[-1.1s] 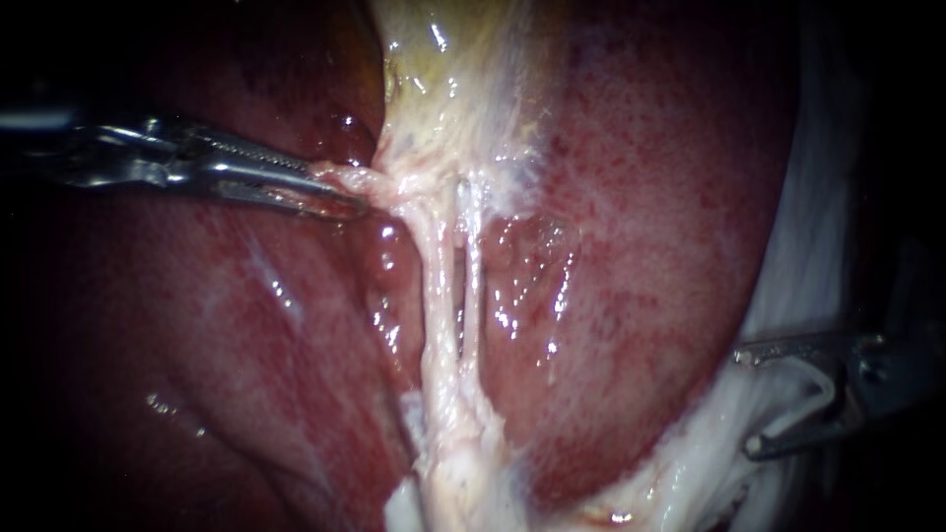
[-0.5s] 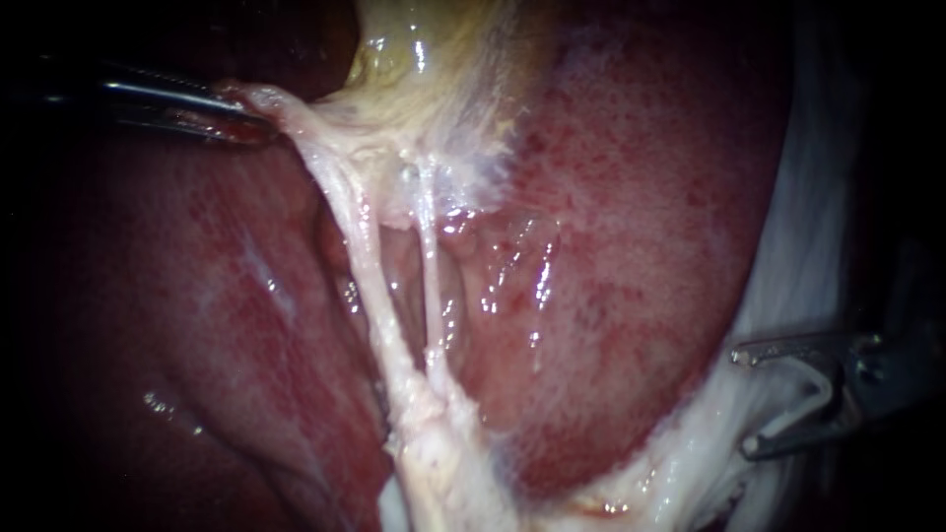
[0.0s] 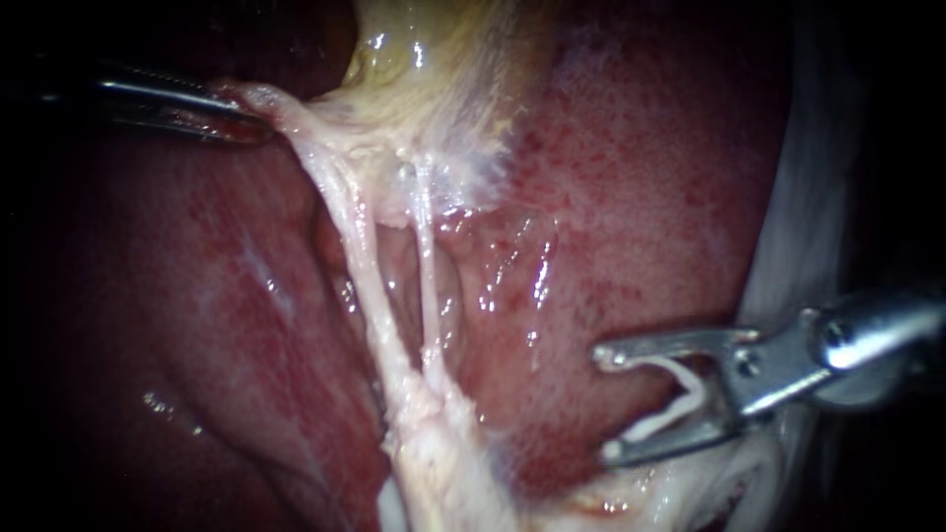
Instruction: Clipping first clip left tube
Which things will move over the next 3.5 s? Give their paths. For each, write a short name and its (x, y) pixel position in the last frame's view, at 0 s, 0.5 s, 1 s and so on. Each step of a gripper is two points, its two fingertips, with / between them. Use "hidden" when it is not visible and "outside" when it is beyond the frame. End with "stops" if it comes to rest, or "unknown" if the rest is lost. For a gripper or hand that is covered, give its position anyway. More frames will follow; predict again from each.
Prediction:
white surgical clip: (659, 399) (513, 378) (460, 377) (431, 381) (395, 403) (377, 419) (372, 414) (370, 411)
right gripper: (599, 355)/(609, 455) (466, 336)/(454, 434) (417, 340)/(403, 432) (390, 348)/(379, 434) (345, 370)/(337, 456) (320, 389)/(314, 462) (316, 402)/(312, 439) (312, 406)/(309, 427)

